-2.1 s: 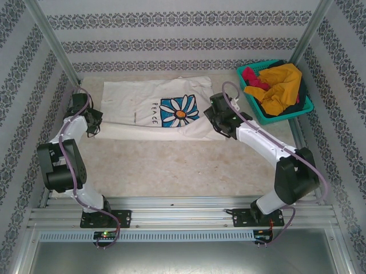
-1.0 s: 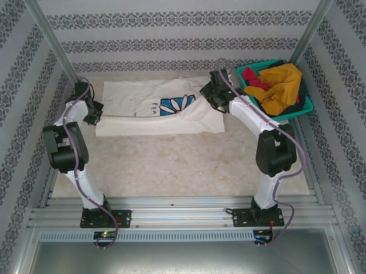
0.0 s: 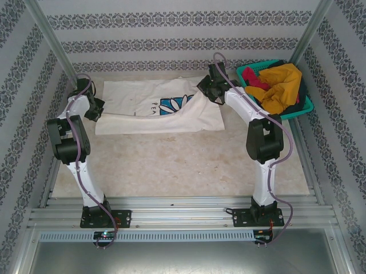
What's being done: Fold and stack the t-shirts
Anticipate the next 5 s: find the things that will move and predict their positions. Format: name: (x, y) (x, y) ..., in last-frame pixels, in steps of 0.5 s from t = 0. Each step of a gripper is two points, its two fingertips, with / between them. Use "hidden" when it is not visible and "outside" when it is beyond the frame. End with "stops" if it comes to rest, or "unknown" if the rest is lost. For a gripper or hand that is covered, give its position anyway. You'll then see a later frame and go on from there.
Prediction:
white t-shirt with daisy print: (161, 106) (160, 106) (160, 106) (160, 106) (161, 108) (163, 118) (163, 118) (163, 118) (164, 120) (167, 129) (168, 135)
robot's left gripper: (93, 112)/(93, 112) (94, 111)/(94, 111) (91, 115)/(97, 105) (100, 124)/(111, 109) (102, 127)/(112, 112) (103, 139)/(114, 124) (102, 139)/(113, 124) (102, 139)/(113, 124) (102, 139)/(113, 125) (106, 149)/(118, 134) (99, 140)/(113, 126)
robot's right gripper: (201, 86)/(201, 86) (199, 86)/(199, 86) (193, 80)/(203, 89) (201, 101)/(211, 108) (201, 114)/(210, 121) (203, 126)/(213, 134) (190, 123)/(199, 130) (181, 104)/(189, 110) (186, 114)/(195, 120) (203, 127)/(213, 135) (199, 115)/(210, 122)

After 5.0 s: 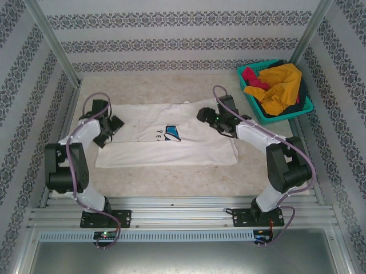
robot's left gripper: (99, 139)/(113, 125) (94, 106)/(100, 100) (98, 105)/(103, 101) (99, 106)/(102, 104) (101, 105)/(101, 105) (103, 106)/(103, 106) (103, 106)/(103, 106) (104, 106)/(104, 106) (104, 106)/(104, 106) (103, 103)/(103, 103) (96, 96)/(96, 96)
robot's right gripper: (199, 115)/(210, 121) (190, 112)/(201, 118) (190, 113)/(201, 119) (190, 115)/(202, 121) (200, 103)/(211, 109) (209, 90)/(218, 95) (207, 90)/(214, 93) (210, 95)/(214, 96) (213, 96)/(213, 96) (211, 83)/(211, 83) (214, 89)/(214, 89)

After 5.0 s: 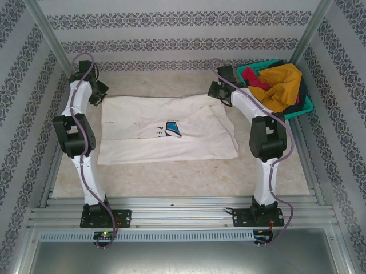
white t-shirt with daisy print: (168, 130) (168, 132) (168, 136) (169, 139) (170, 143) (170, 145) stops
robot's left gripper: (96, 96)/(96, 96) (93, 108)/(93, 108) (93, 117)/(93, 117) (92, 120)/(92, 120) (92, 126)/(92, 126) (93, 131)/(93, 131) (93, 134)/(93, 134) (93, 135)/(93, 135) (95, 143)/(95, 143) (92, 137)/(92, 137) (89, 153)/(96, 143)
robot's right gripper: (214, 89)/(214, 89) (220, 97)/(220, 97) (225, 106)/(225, 106) (229, 112)/(229, 112) (232, 123)/(232, 123) (232, 139)/(232, 139) (231, 146)/(231, 146) (233, 148)/(233, 148) (229, 158)/(229, 158) (228, 153)/(228, 153) (220, 151)/(230, 156)

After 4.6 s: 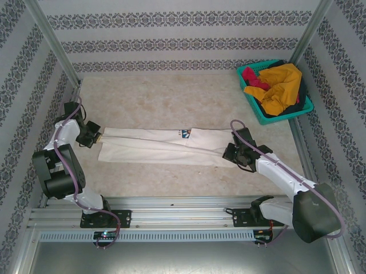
white t-shirt with daisy print: (169, 147) (170, 147) (170, 147) (169, 148) (168, 149) (166, 144) (163, 134) (163, 131) (163, 131) (166, 129) (175, 125)
robot's left gripper: (92, 137)/(92, 137) (86, 152)/(97, 137) (117, 139)/(126, 131) (115, 148)/(123, 140) (115, 148)/(124, 140) (113, 152)/(123, 143) (132, 157)/(144, 149) (131, 147)/(146, 139) (118, 152)/(129, 147) (119, 157)/(129, 151) (146, 158)/(155, 152)
robot's right gripper: (227, 153)/(227, 153) (218, 146)/(230, 151) (192, 121)/(203, 123) (193, 130)/(195, 130) (193, 134)/(194, 133) (192, 145)/(195, 146) (185, 104)/(188, 105) (176, 95)/(183, 98) (150, 119)/(156, 120) (163, 134)/(167, 133) (177, 116)/(181, 117)

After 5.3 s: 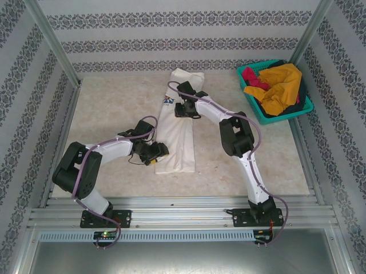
white t-shirt with daisy print: (180, 122) (180, 123) (180, 124) (180, 124) (181, 124) (182, 127) (184, 130) (186, 132) (186, 123) (186, 116) (186, 114)
robot's left gripper: (154, 156)/(164, 151) (143, 157)/(154, 152) (142, 157)/(153, 153) (134, 154)/(146, 147) (124, 149)/(135, 141) (124, 148)/(136, 140) (126, 148)/(136, 140) (136, 140)/(148, 132) (136, 136)/(152, 131) (142, 135)/(157, 139) (144, 132)/(159, 137)
robot's right gripper: (178, 112)/(184, 112) (174, 133)/(188, 130) (190, 150)/(204, 146) (186, 147)/(200, 139) (167, 173)/(169, 158) (170, 177)/(170, 167) (175, 172)/(175, 172) (183, 176)/(183, 176) (187, 140)/(187, 140) (181, 120)/(181, 120) (178, 112)/(178, 112)

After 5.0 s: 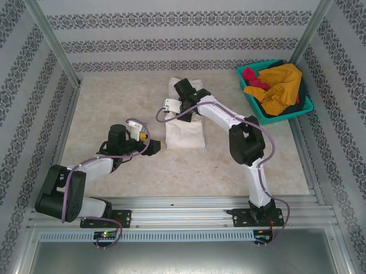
white t-shirt with daisy print: (186, 114) (186, 114) (185, 112) (185, 111) (184, 112) (184, 118) (184, 125) (184, 133) (184, 134) (184, 135) (185, 139)
robot's left gripper: (144, 132)/(159, 137) (146, 132)/(160, 137) (146, 132)/(161, 137) (153, 123)/(166, 122) (169, 117)/(172, 116) (167, 139)/(171, 137) (159, 131)/(169, 126) (142, 127)/(152, 120) (142, 131)/(152, 124) (142, 131)/(152, 123) (155, 117)/(160, 112)
robot's right gripper: (178, 112)/(178, 112) (181, 111)/(181, 111) (180, 112)/(182, 103) (183, 103)/(196, 97) (189, 115)/(195, 117) (189, 134)/(196, 135) (186, 143)/(197, 135) (182, 173)/(182, 161) (182, 175)/(181, 164) (183, 167)/(183, 167) (184, 173)/(184, 173)

